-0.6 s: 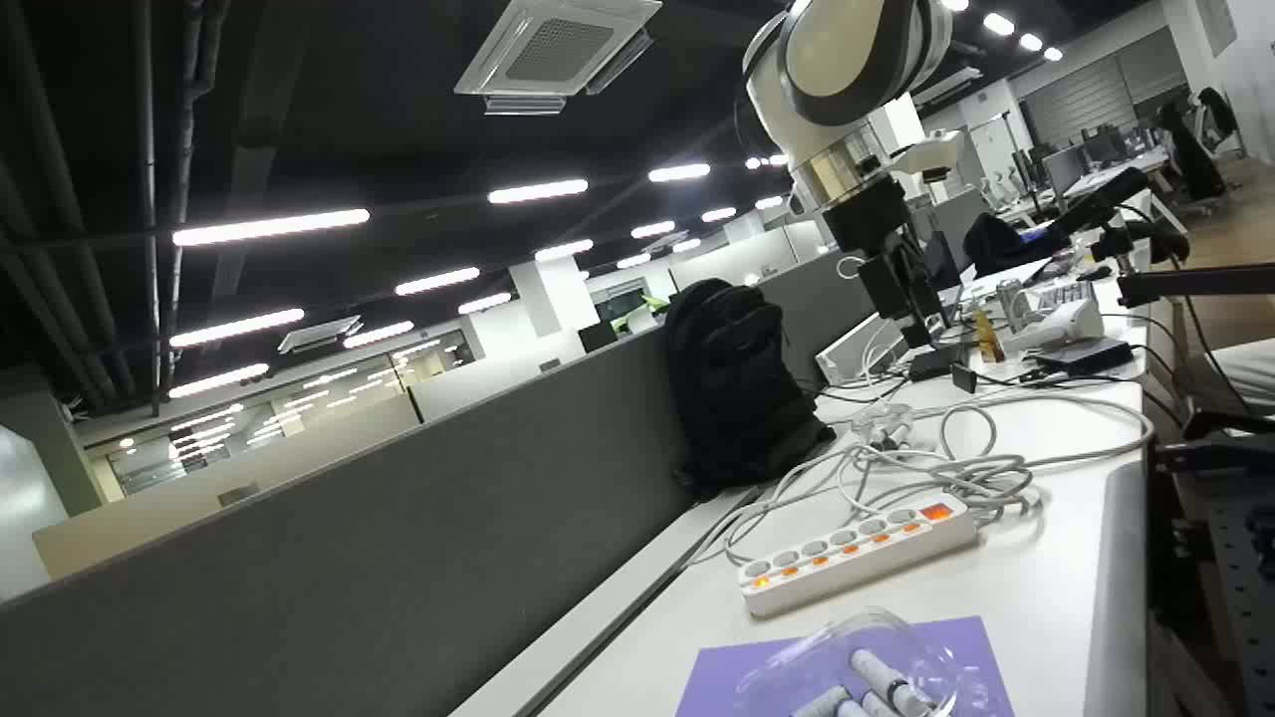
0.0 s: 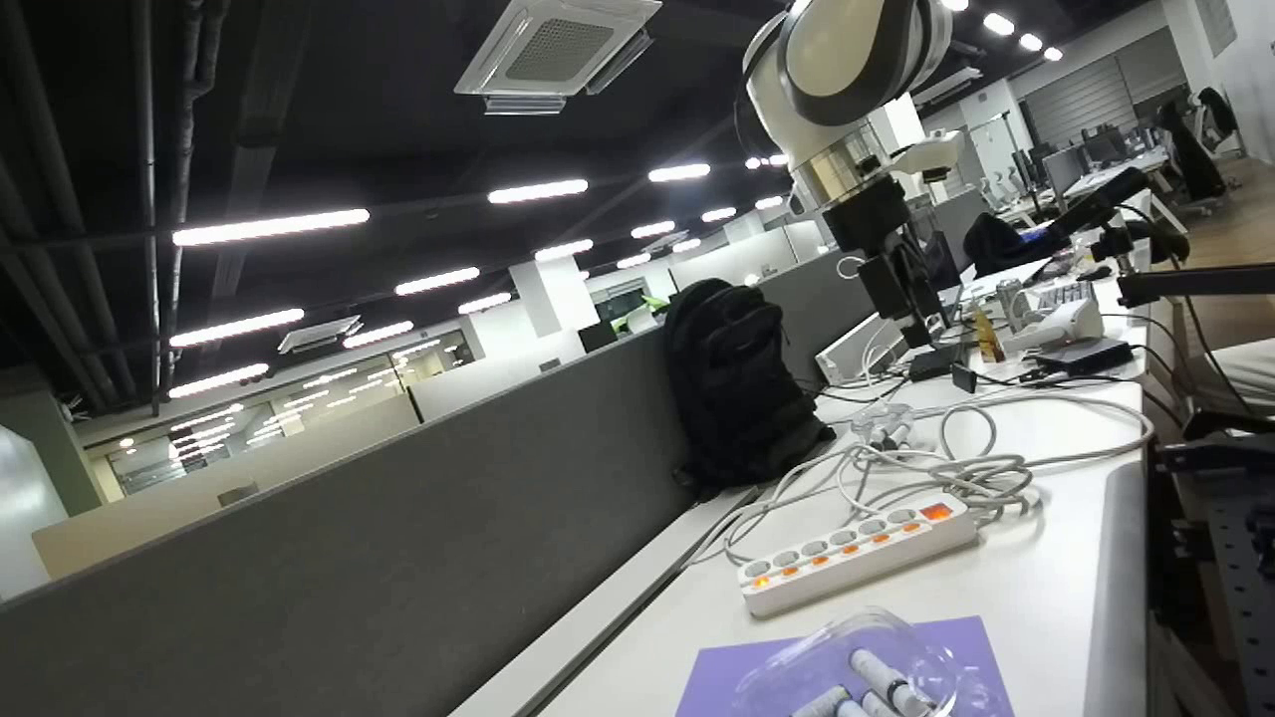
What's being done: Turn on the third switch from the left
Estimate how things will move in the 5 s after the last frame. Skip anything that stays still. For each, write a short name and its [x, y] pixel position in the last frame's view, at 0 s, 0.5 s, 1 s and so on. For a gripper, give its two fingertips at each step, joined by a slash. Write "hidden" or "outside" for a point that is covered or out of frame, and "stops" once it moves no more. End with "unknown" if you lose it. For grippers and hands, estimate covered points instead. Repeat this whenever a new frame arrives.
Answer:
gripper: [928, 314]/[919, 342] [925, 314]/[917, 342] [875, 325]/[861, 349] [831, 359]/[824, 367] [799, 412]/[799, 412] [817, 470]/[817, 470] [826, 485]/[826, 485] [809, 507]/[809, 507] [813, 529]/[813, 529] [820, 539]/[820, 539] [823, 550]/[823, 551]

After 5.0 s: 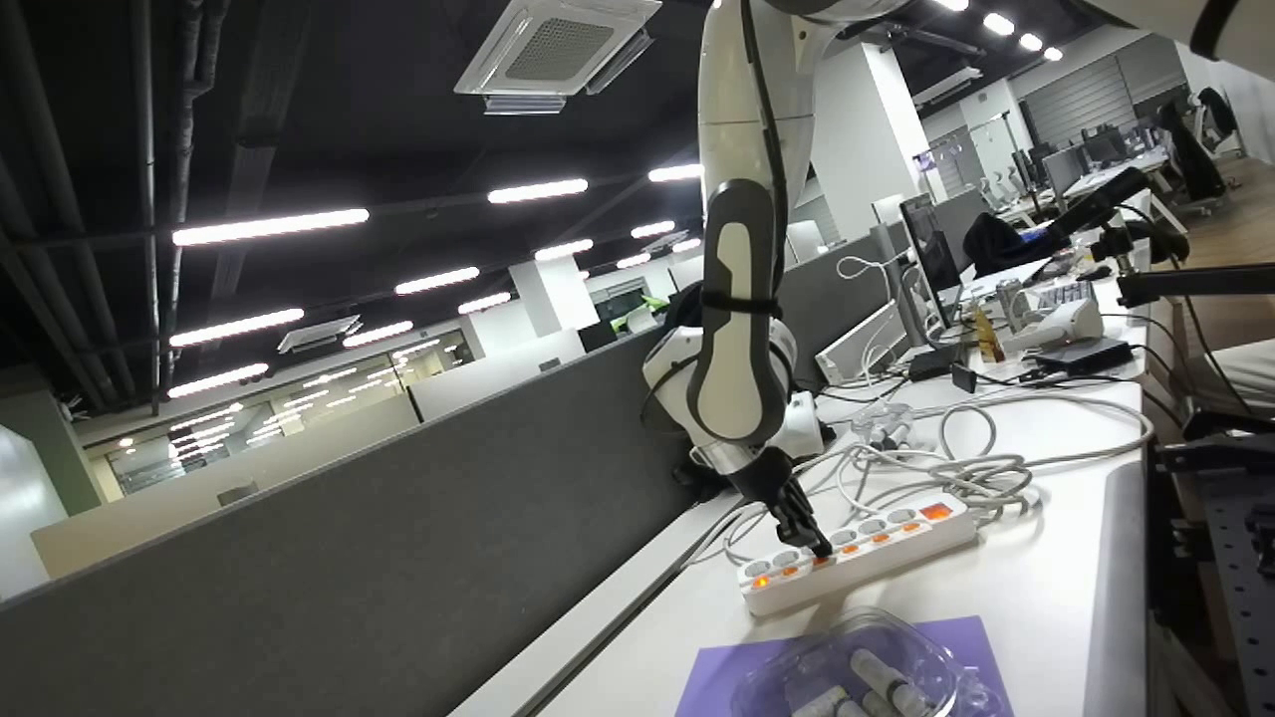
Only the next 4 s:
white power strip with orange switches: [859, 556] [856, 556] [853, 556] [851, 556] [849, 556] [833, 558] [807, 564] stops
gripper: [823, 550]/[823, 551] [822, 552]/[822, 552] [818, 553]/[818, 553] [815, 554]/[815, 554] [814, 554]/[814, 554] [797, 556]/[797, 557] [770, 563]/[770, 564] [744, 584]/[744, 585] unknown

